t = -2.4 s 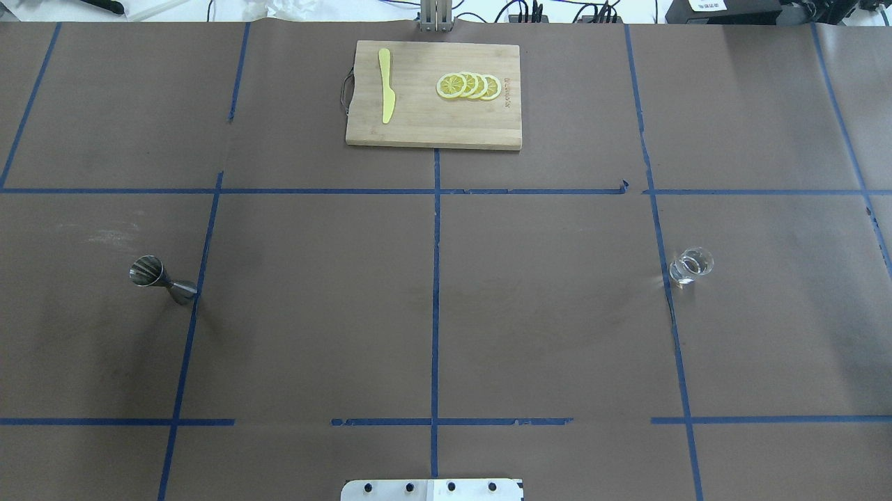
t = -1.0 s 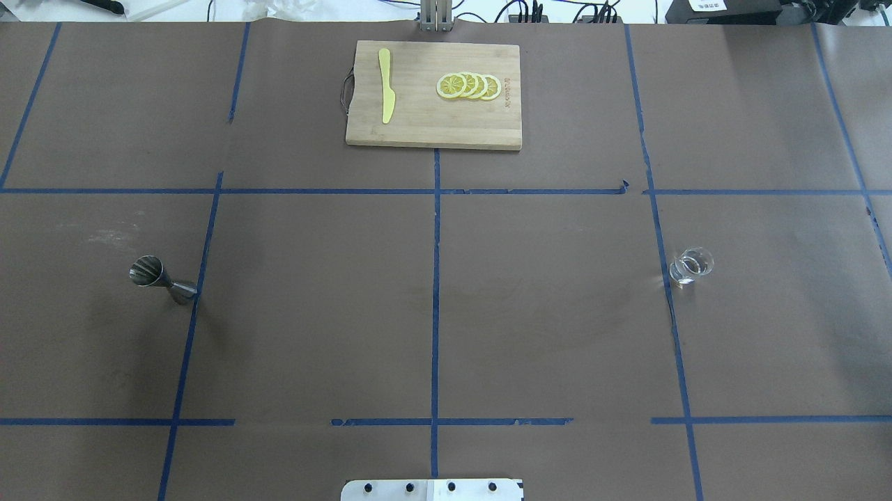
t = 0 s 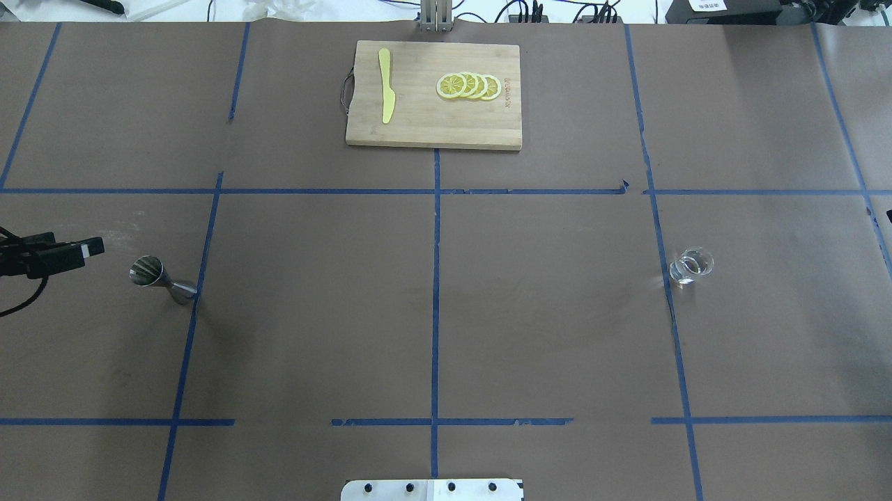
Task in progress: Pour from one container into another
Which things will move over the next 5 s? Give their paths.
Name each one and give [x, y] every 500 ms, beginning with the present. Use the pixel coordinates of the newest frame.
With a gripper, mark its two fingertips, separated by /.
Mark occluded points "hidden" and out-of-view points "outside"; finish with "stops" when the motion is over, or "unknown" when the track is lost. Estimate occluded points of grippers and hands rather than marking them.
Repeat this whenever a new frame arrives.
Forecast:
robot's left gripper: [57, 240]/[101, 245] [80, 254]/[131, 256] [84, 268]/[139, 273] [94, 289]/[148, 296] [110, 296]/[164, 303] [134, 299]/[186, 306] [144, 301]/[195, 307] [134, 288]/[186, 293] [142, 275]/[192, 278] [151, 270]/[192, 273] [167, 263]/[178, 265]

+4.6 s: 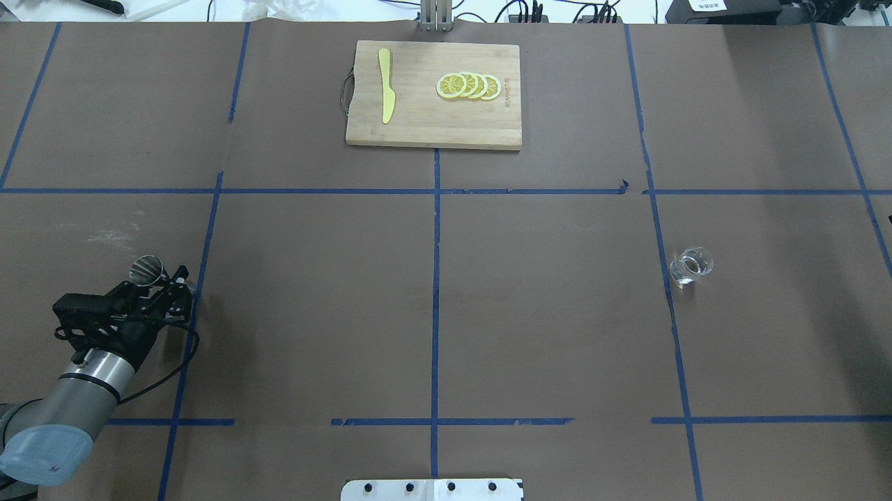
steel jigger: [163, 280] [158, 271] [153, 253] [147, 241] [151, 239] [165, 238] [172, 238] stops
robot's left gripper: [154, 269]/[190, 272] [166, 262]/[178, 263] [165, 241]/[177, 242] [162, 227]/[174, 229] [170, 225]/[182, 229] [188, 224]/[200, 227] stops
robot's right gripper: outside outside [891, 222]/outside [848, 219]/[891, 206] [711, 230]/[764, 223] [663, 260]/[723, 261] [676, 297]/[735, 299] [679, 302]/[737, 303] [652, 304]/[707, 305] [661, 291]/[715, 293] [659, 271]/[711, 275]

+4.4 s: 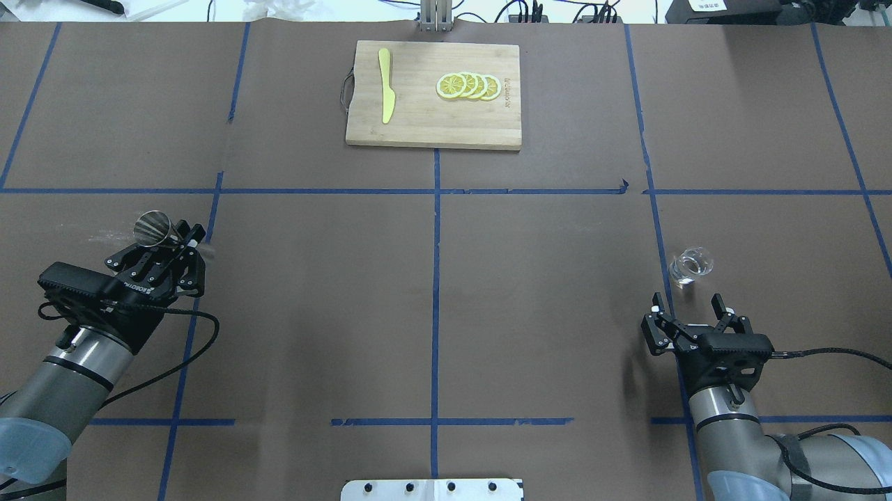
steel jigger: [173, 239] [173, 239] [173, 239] [173, 239] [173, 239] [173, 239] [171, 238] [176, 237] [191, 238] [206, 239] [289, 244]
small clear glass cup: [690, 267] [690, 267] [690, 267] [690, 267] [690, 267] [690, 267] [687, 266] [672, 260] [640, 248] [608, 236] [554, 225]
robot's left gripper: [189, 225]/[201, 228] [189, 225]/[201, 228] [189, 225]/[201, 228] [189, 226]/[202, 229] [190, 226]/[202, 229] [190, 225]/[202, 228] [187, 223]/[199, 226] [186, 222]/[198, 225] [188, 223]/[201, 226] [233, 224]/[245, 228] [309, 226]/[321, 232]
robot's right gripper: [658, 294]/[713, 296] [658, 274]/[710, 277] [662, 267]/[714, 271] [659, 266]/[711, 270] [661, 261]/[711, 266] [656, 261]/[704, 264] [656, 260]/[702, 262] [663, 256]/[691, 258] [634, 246]/[663, 244] [572, 226]/[602, 221] [525, 216]/[557, 211]

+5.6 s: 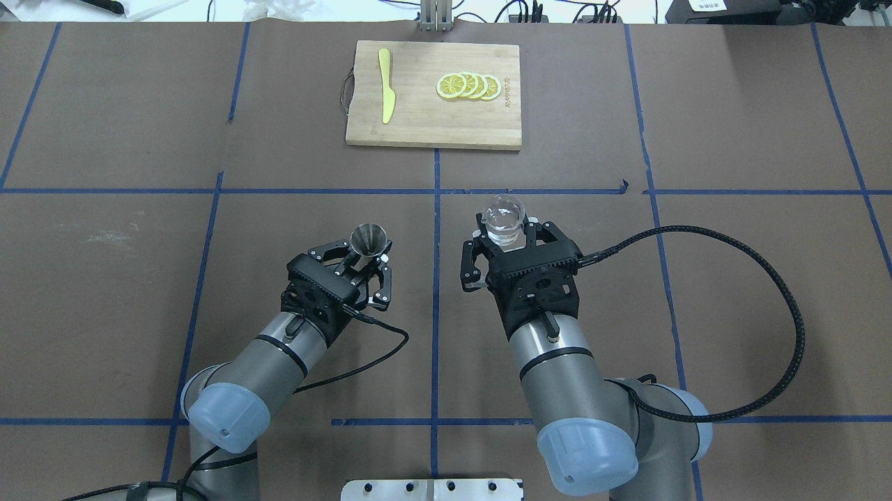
steel jigger: [372, 249] [409, 252] [428, 251] [444, 249] hidden hidden hidden hidden hidden hidden hidden
small clear glass cup: [503, 220] [490, 214] [485, 211] [483, 208] [480, 200] [477, 196] [476, 200] [477, 202] [479, 204] stops
robot's left gripper: [380, 237]/[390, 244] [425, 242]/[435, 248] [448, 240]/[458, 246] [450, 240]/[460, 247] [452, 241]/[462, 248] [458, 239]/[468, 246] [458, 240]/[468, 246] [457, 240]/[467, 247] [458, 240]/[469, 246] stops
robot's right gripper: [481, 216]/[515, 208] [464, 209]/[499, 200] [462, 210]/[497, 200] [464, 207]/[498, 196] [464, 198]/[499, 185] [463, 197]/[497, 182] [463, 204]/[496, 188] [466, 207]/[499, 190] [466, 210]/[499, 192] [470, 213]/[501, 195] [471, 215]/[501, 196]

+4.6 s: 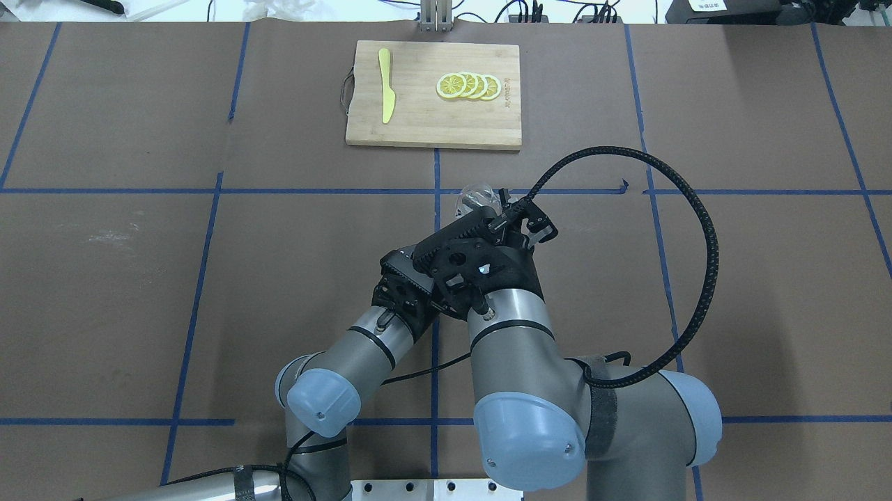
small clear glass cup: [481, 207] [482, 208] [482, 209] [484, 207] [485, 202] [486, 201] [486, 200] [486, 200] [485, 193] [481, 190] [516, 200]
robot's left gripper: [463, 240]/[473, 247] [465, 239]/[475, 246] [466, 239]/[476, 246] [467, 238]/[478, 245] [468, 239]/[479, 245] [469, 239]/[479, 245] [469, 239]/[480, 245] [469, 238]/[480, 245] [470, 238]/[480, 245] [470, 236]/[480, 242] [433, 222]/[444, 229]
robot's right gripper: [470, 214]/[501, 195] [472, 216]/[501, 196] [473, 216]/[502, 195] [476, 212]/[504, 190] [479, 208]/[506, 185] [480, 207]/[507, 184] [482, 206]/[507, 183] [482, 206]/[507, 182] [478, 201]/[505, 177] [472, 192]/[504, 172] [504, 195]/[540, 182]

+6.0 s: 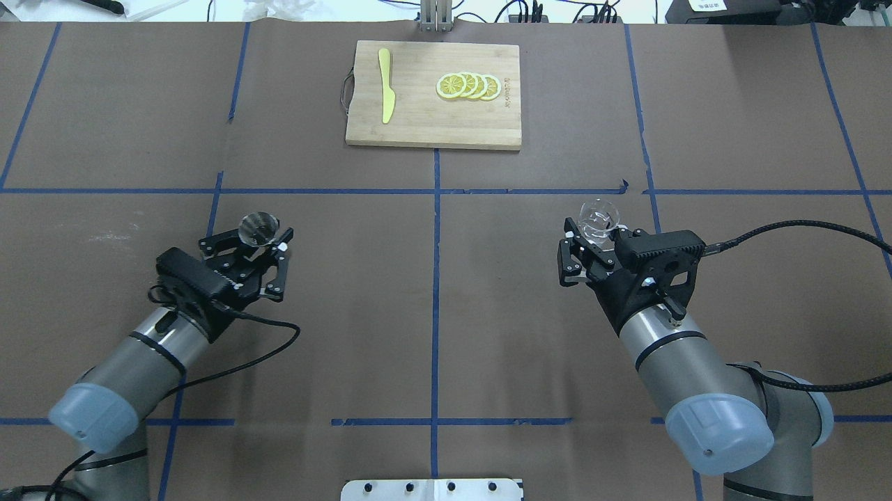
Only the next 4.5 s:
steel jigger: [268, 238] [160, 248] [106, 261] [71, 271] [52, 275] [52, 282] [58, 292] [62, 300] stops
robot's left gripper: [275, 224]/[286, 231] [165, 231]/[176, 237] [120, 247]/[131, 252] [77, 262]/[89, 266] [61, 261]/[73, 264] [68, 273]/[80, 275] [72, 284]/[83, 286] [76, 289]/[87, 291] stops

